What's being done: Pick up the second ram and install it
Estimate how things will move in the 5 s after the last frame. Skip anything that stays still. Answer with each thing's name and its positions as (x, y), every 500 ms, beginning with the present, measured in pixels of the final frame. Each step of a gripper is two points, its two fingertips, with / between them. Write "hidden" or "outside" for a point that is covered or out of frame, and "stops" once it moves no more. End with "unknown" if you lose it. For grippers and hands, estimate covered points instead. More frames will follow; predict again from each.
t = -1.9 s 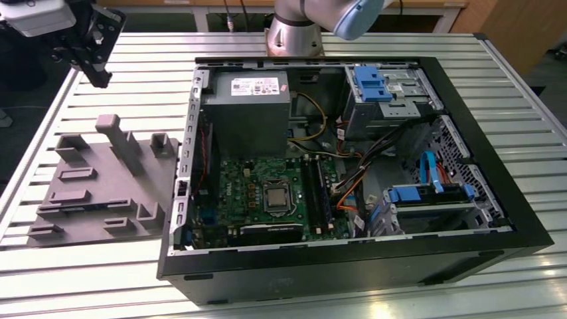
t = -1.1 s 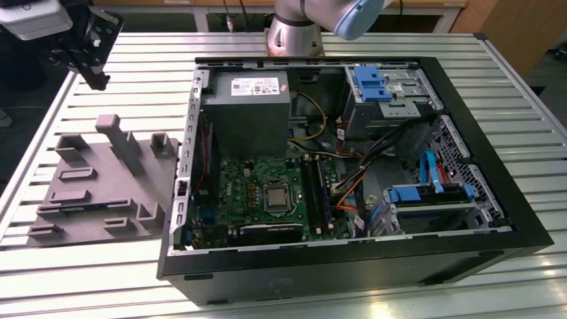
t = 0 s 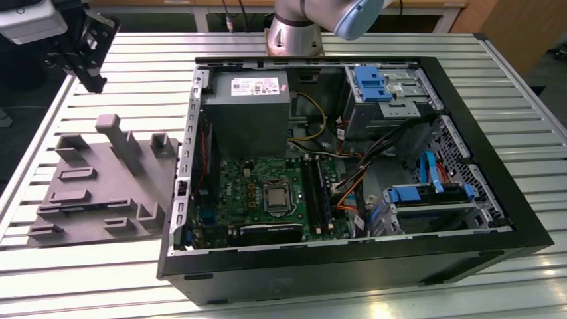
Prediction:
gripper: (100, 89)/(100, 89) (99, 90)/(98, 90) (98, 91)/(97, 91) (97, 93)/(96, 93) (95, 94)/(95, 94) (94, 95)/(94, 95) (93, 96)/(93, 96) (92, 97)/(92, 97) (91, 98)/(91, 98) stops

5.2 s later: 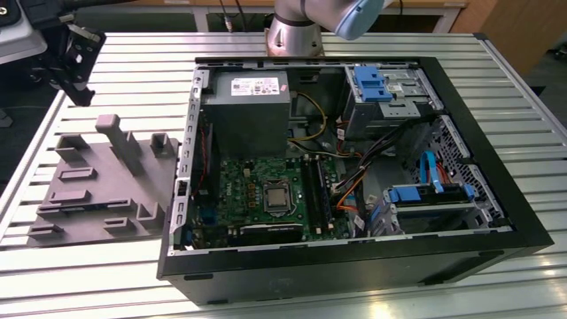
gripper: (88, 102)/(88, 102) (87, 103)/(87, 103) (87, 105)/(86, 105) (86, 106)/(85, 106) (85, 107)/(85, 107) (84, 109)/(84, 109) (83, 110)/(83, 110) (82, 112)/(82, 112) (82, 113)/(81, 113) stops

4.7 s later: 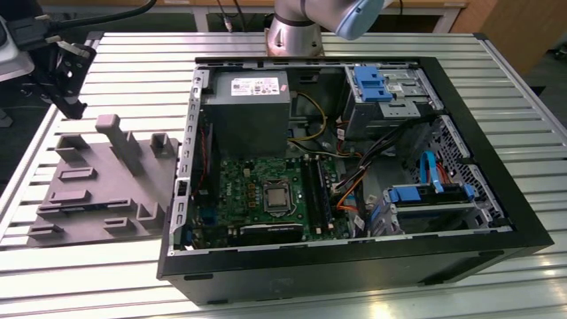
gripper: (80, 115)/(80, 115) (79, 116)/(79, 116) (78, 117)/(78, 117) (77, 119)/(77, 119) (77, 120)/(76, 120) (76, 121)/(75, 121) (75, 123)/(74, 123) (73, 125)/(73, 125) (72, 126)/(72, 126) stops

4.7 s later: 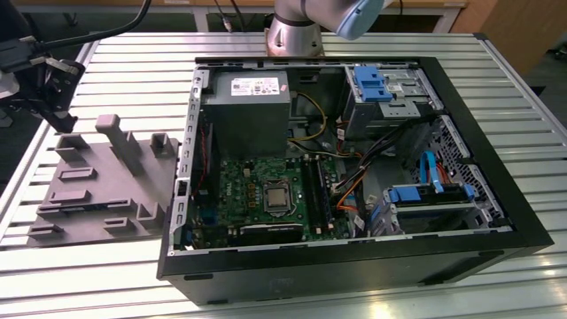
gripper: (71, 128)/(70, 128) (70, 130)/(69, 130) (69, 131)/(68, 131) (68, 132)/(68, 132) (67, 134)/(67, 134) (66, 135)/(66, 135) (65, 136)/(64, 136) (63, 138)/(63, 138) (62, 139)/(62, 139) stops

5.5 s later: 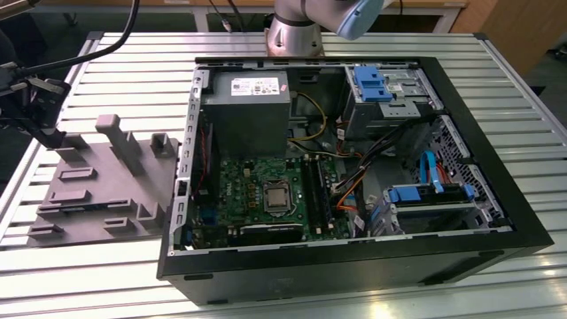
gripper: (59, 143)/(59, 143) (58, 145)/(58, 145) (57, 146)/(57, 146) (56, 148)/(56, 148) (55, 149)/(55, 149) (54, 151)/(54, 151) (53, 152)/(53, 152) (52, 154)/(52, 154) (51, 155)/(51, 155) stops

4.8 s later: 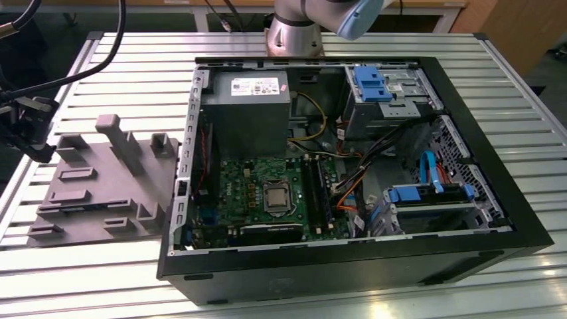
gripper: (50, 157)/(49, 157) (49, 159)/(48, 159) (48, 161)/(48, 161) (47, 162)/(47, 162) (47, 164)/(47, 164) (47, 165)/(46, 165) (46, 167)/(46, 167) stops

